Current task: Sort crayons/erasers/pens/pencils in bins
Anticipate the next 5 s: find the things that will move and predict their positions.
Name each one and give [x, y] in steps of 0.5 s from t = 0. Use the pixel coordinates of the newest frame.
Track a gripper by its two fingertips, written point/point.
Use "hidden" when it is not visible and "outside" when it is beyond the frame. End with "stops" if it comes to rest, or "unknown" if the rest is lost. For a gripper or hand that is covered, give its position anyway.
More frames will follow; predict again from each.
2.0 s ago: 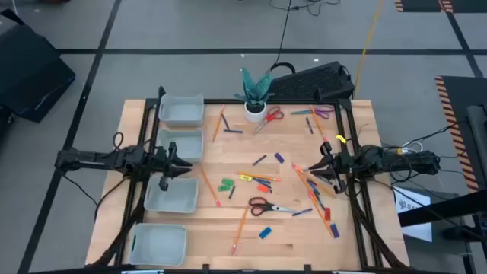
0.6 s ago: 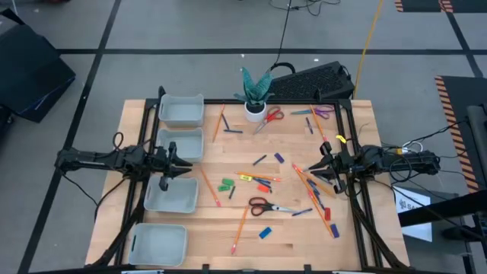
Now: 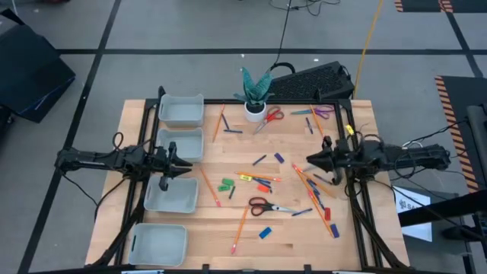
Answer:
orange pencil: [306, 184] [306, 184] [306, 184] [306, 184] [306, 184] [306, 184] [305, 184] [297, 179] [266, 160] [251, 153] [249, 151]
robot's left gripper: [193, 167]/[192, 171] [193, 167]/[192, 171] [193, 167]/[192, 171] [193, 167]/[192, 171] [193, 167]/[192, 171] [191, 162]/[190, 165] [187, 154]/[185, 157] [197, 135]/[197, 140] [220, 133]/[220, 145] [241, 139]/[239, 152] [254, 144]/[252, 153]
robot's right gripper: [306, 160]/[306, 159] [280, 173]/[280, 173] [282, 184]/[285, 182] [302, 178]/[306, 175] [297, 179]/[300, 178] [300, 178]/[303, 177] [299, 179]/[302, 177] [295, 176]/[295, 176] [258, 152]/[258, 151] [248, 150]/[248, 150] [248, 148]/[248, 147]

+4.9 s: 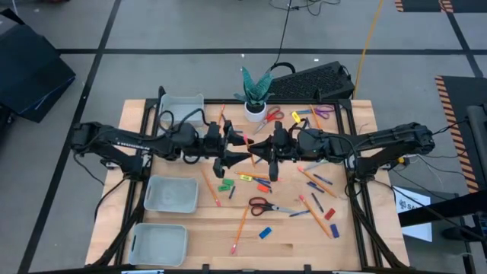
orange pencil: [250, 151] [246, 153] [205, 138] [180, 141] [172, 144] [180, 146] [185, 147] stops
robot's left gripper: [254, 143]/[252, 155] [253, 145]/[253, 146] [220, 136]/[220, 138] [190, 134]/[190, 135] [184, 140]/[185, 141] [190, 139]/[190, 140] [185, 135]/[188, 142] [208, 146]/[211, 154] [219, 199]/[216, 210] [219, 197]/[212, 206] [217, 193]/[212, 198]
robot's right gripper: [248, 148]/[248, 147] [248, 150]/[248, 146] [252, 155]/[255, 143] [254, 160]/[257, 148] [255, 162]/[258, 150] [256, 162]/[259, 151] [256, 163]/[259, 151] [257, 164]/[260, 152] [263, 196]/[263, 182] [253, 216]/[253, 202] [267, 223]/[265, 210]

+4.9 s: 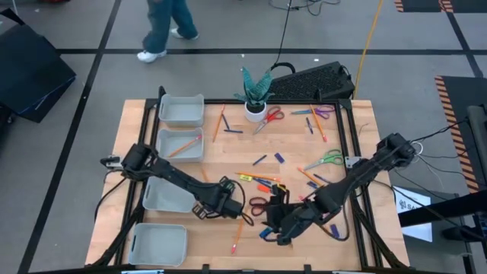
orange pencil: [210, 186] [210, 186] hidden hidden hidden [171, 143] [175, 146] [180, 149] stops
robot's left gripper: [217, 192]/[211, 198] [216, 196]/[216, 197] [237, 190]/[236, 191] [199, 146]/[199, 146] [182, 134]/[183, 135] [188, 136]/[190, 139] [204, 123]/[210, 128] [216, 127]/[222, 130] [214, 128]/[221, 130] [214, 128]/[221, 129] [216, 132]/[222, 133]
robot's right gripper: [262, 223]/[261, 210] [279, 201]/[279, 193] [284, 184]/[284, 176] [282, 174]/[282, 167] [281, 175]/[281, 168] [282, 175]/[282, 168] [291, 179]/[290, 168] [290, 173]/[290, 161] stops

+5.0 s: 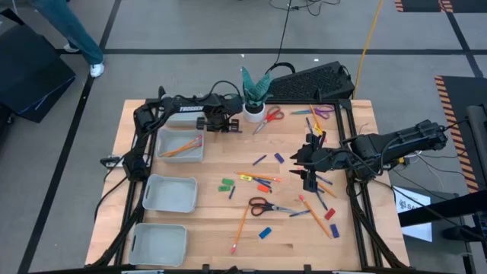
orange pencil: [218, 123] [221, 125] [224, 127] hidden hidden [227, 128] [227, 129] [226, 132] hidden hidden hidden
grey plastic bin: [180, 145] [181, 144] [181, 144] [182, 144] [182, 144] [182, 144] [182, 144] [182, 144] [182, 144] [183, 144] [189, 143]
robot's left gripper: [216, 132]/[222, 133] [219, 134]/[220, 134] [220, 130]/[220, 130] [218, 128]/[218, 128] [229, 136]/[236, 139] [227, 134]/[234, 136] [229, 139]/[234, 140] [230, 142]/[231, 143] [190, 142]/[191, 143] [166, 146]/[166, 147] [175, 140]/[175, 142]

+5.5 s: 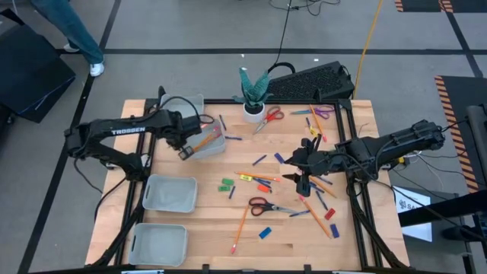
orange pencil: [204, 142] [204, 142] [202, 142] [196, 144] [189, 146] [182, 148] [177, 147] stops
orange pencil: [203, 145] [203, 145] [202, 145] [195, 147] [188, 148] [181, 150] [176, 150] stops
orange pencil: [202, 142] [202, 142] [201, 142] [194, 144] [187, 145] [180, 146] [176, 147] stops
orange pencil: [258, 176] [258, 176] [258, 176] [258, 176] [258, 176] [258, 176] [258, 176] [258, 176] [258, 176] [249, 172] [240, 166]
grey plastic bin: [200, 140] [200, 140] [199, 141] [192, 142] [186, 144] [180, 145] [176, 145] stops
robot's left gripper: [179, 142]/[180, 143] [190, 143]/[192, 145] [178, 142]/[183, 149] [154, 139]/[160, 147] [211, 123]/[220, 126] [203, 146]/[211, 150] [229, 153]/[235, 161] [241, 169]/[240, 179] [238, 171]/[238, 177] [232, 172]/[232, 173] [220, 167]/[220, 169]
robot's right gripper: [282, 175]/[284, 163] [282, 175]/[284, 163] [282, 175]/[284, 163] [282, 175]/[284, 163] [282, 175]/[284, 163] [282, 177]/[284, 164] [283, 177]/[284, 165] [283, 199]/[282, 186] [277, 208]/[276, 195] [273, 206]/[271, 193] [274, 210]/[272, 198]

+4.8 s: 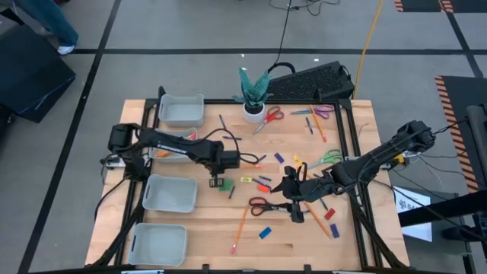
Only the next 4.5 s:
orange pencil: [239, 167] [241, 166] [241, 166] [241, 166] [241, 167] [240, 166] [207, 148] [174, 149] stops
robot's left gripper: [220, 166]/[220, 167] [220, 164]/[221, 168] [235, 163]/[236, 173] [241, 163]/[243, 169] [242, 171]/[243, 172] [248, 165]/[248, 166] [206, 147]/[206, 147] [174, 141]/[175, 141] [168, 141]/[174, 144] [170, 146]/[177, 148]
robot's right gripper: [272, 206]/[270, 193] [280, 212]/[278, 199] [278, 210]/[275, 198] [274, 201]/[272, 189] [273, 201]/[272, 189] [268, 200]/[266, 188] [266, 195]/[264, 182] stops

